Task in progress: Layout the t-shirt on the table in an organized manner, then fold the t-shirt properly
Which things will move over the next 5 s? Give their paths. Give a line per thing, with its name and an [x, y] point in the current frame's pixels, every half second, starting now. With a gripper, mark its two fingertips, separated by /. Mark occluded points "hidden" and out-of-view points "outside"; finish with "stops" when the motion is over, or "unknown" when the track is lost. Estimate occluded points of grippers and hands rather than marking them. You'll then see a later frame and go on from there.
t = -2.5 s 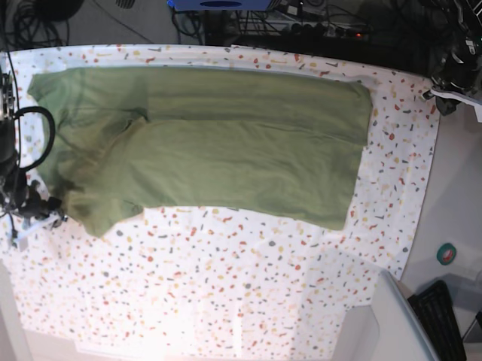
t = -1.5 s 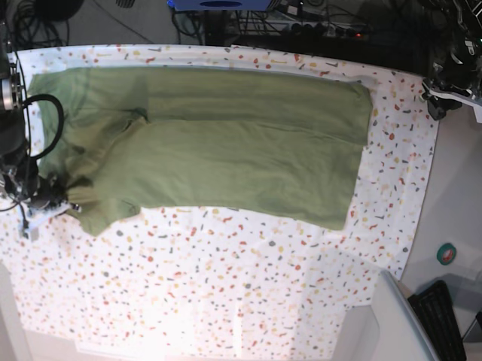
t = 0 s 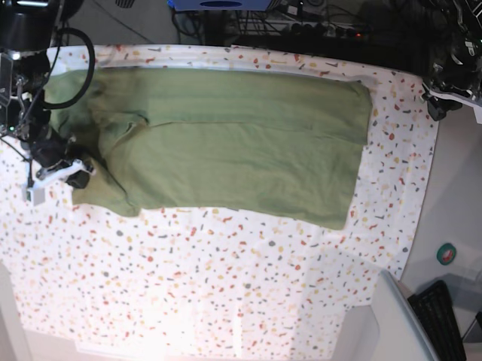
robot's left gripper: [449, 108]/[434, 117] [451, 106]/[437, 114] [452, 105]/[437, 113] [452, 105]/[438, 113] [452, 105]/[438, 113] [451, 104]/[436, 113] [423, 157]/[404, 166] [382, 217]/[352, 221] [354, 221]/[323, 222] [343, 222]/[326, 223] [329, 223]/[328, 223]
robot's right gripper: [80, 188]/[78, 187] [64, 211]/[50, 199] [77, 215]/[61, 205] [76, 220]/[60, 210] [81, 212]/[65, 203] [78, 208]/[77, 207] [78, 204]/[77, 203] [78, 202]/[77, 202] [78, 202]/[77, 202] [78, 200]/[77, 200] [70, 215]/[69, 215]

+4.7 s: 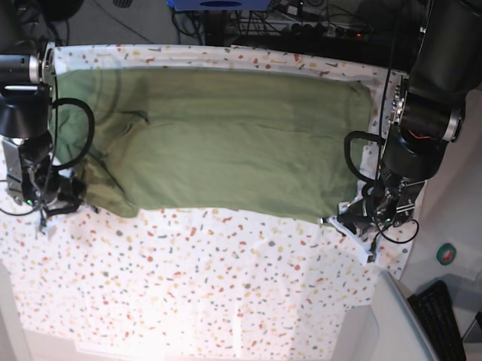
green t-shirt: [203, 141] [200, 143] [197, 147] [195, 150] [197, 152] [196, 155] [198, 159] [201, 162] stops
robot's left gripper: [338, 221]/[333, 221] [329, 232]/[328, 232] [344, 222]/[343, 222] [340, 218]/[339, 218] [344, 216]/[343, 216] [354, 217]/[353, 217] [349, 211]/[348, 211] [348, 194]/[347, 194] [352, 197]/[351, 197] [353, 196]/[352, 196] [358, 205]/[357, 205]
robot's right gripper: [78, 201]/[77, 201] [77, 230]/[76, 229] [76, 242]/[75, 242] [94, 252]/[93, 252] [107, 242]/[106, 243] [105, 267]/[104, 267] [105, 270]/[105, 270] [125, 266]/[124, 266] [135, 273]/[113, 280] [89, 210]/[89, 210] [76, 158]/[76, 158]

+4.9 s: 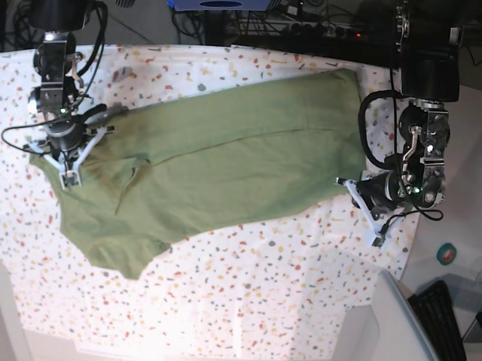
green t-shirt: [200, 164] [199, 160] [200, 147] [201, 136] [202, 134] [202, 134] [202, 136] [201, 138] [201, 140] [200, 141] [200, 126]
robot's left gripper: [357, 200]/[356, 199] [360, 212]/[359, 212] [341, 224]/[339, 224] [334, 222]/[333, 221] [333, 209]/[332, 209] [334, 210]/[333, 210] [335, 208]/[334, 208] [334, 208]/[333, 208] [347, 202]/[345, 202] [337, 211]/[336, 210] [355, 173]/[354, 173]
robot's right gripper: [77, 167]/[77, 167] [74, 131]/[74, 131] [88, 89]/[88, 89] [92, 68]/[92, 68] [55, 201]/[55, 201] [62, 234]/[39, 234] [92, 232]/[69, 235] [96, 225]/[84, 226] [82, 240]/[82, 240] [69, 233]/[69, 233] [76, 191]/[75, 191]

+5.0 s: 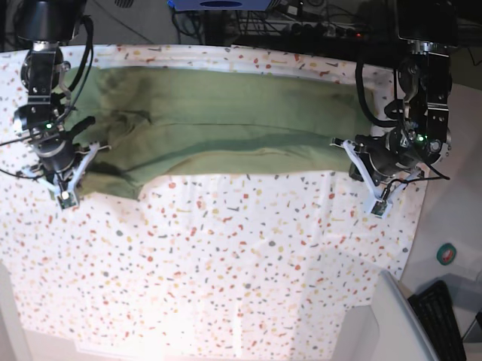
green t-shirt: [200, 126] [201, 122] [203, 118] [206, 112] [207, 109] [206, 107] [206, 106] [203, 109] [198, 116] [193, 123] [186, 133]
robot's left gripper: [355, 173]/[354, 173] [356, 157]/[354, 156] [374, 146]/[373, 145] [374, 133]/[373, 132] [376, 118]/[374, 117] [376, 113]/[374, 112] [375, 106]/[374, 106] [385, 107]/[367, 99] [365, 121]/[365, 121] [347, 123]/[347, 123] [335, 161]/[334, 161]
robot's right gripper: [76, 191]/[75, 191] [73, 155]/[72, 155] [66, 150]/[66, 150] [78, 125]/[77, 126] [76, 114]/[75, 114] [77, 98]/[77, 98] [81, 104]/[80, 104] [85, 102]/[72, 105] [82, 126]/[81, 126] [66, 128]/[66, 128] [42, 155]/[41, 155]

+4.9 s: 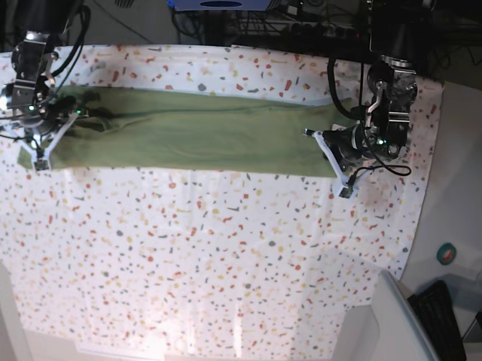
robot's left gripper: [327, 154]/[327, 154] [365, 112]/[364, 111] [362, 126]/[332, 104] [353, 119]/[327, 94] [349, 119]/[335, 105] [346, 119]/[325, 97] [343, 115]/[324, 92] [338, 113]/[330, 104] [336, 121]/[335, 120] [340, 143]/[339, 142] [346, 159]/[345, 158]
robot's right gripper: [52, 141]/[52, 141] [61, 162]/[61, 162] [72, 154]/[71, 154] [72, 152]/[70, 152] [72, 152]/[69, 152] [72, 152]/[69, 152] [72, 152]/[69, 152] [72, 152]/[69, 152] [73, 151]/[71, 152] [89, 152]/[86, 153] [142, 161]/[140, 162]

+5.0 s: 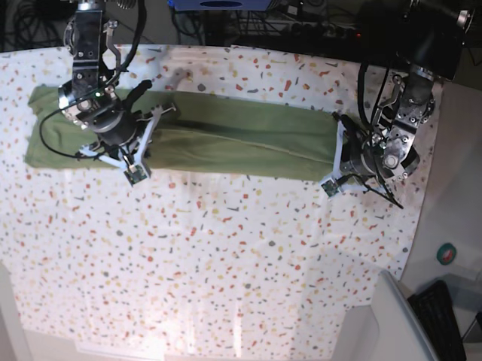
green t-shirt: [188, 135] [187, 135] [184, 134] [184, 134] [185, 134] [186, 135] [187, 136] [187, 137] [188, 137] [194, 138] [225, 145]
robot's left gripper: [344, 160]/[344, 159] [335, 170]/[334, 169] [326, 162]/[326, 161] [334, 181]/[325, 162] [343, 194]/[333, 174] [333, 161]/[333, 161] [335, 153]/[335, 153] [395, 169]/[368, 157] [362, 158]/[327, 148] [342, 159]/[327, 157] [376, 162]/[374, 162]
robot's right gripper: [146, 161]/[143, 162] [152, 141]/[150, 142] [147, 144]/[145, 145] [145, 144]/[143, 145] [145, 144]/[143, 145] [145, 145]/[143, 146] [146, 144]/[144, 145] [145, 144]/[143, 145] [147, 145]/[145, 146] [147, 145]/[145, 146] [137, 170]/[134, 171]

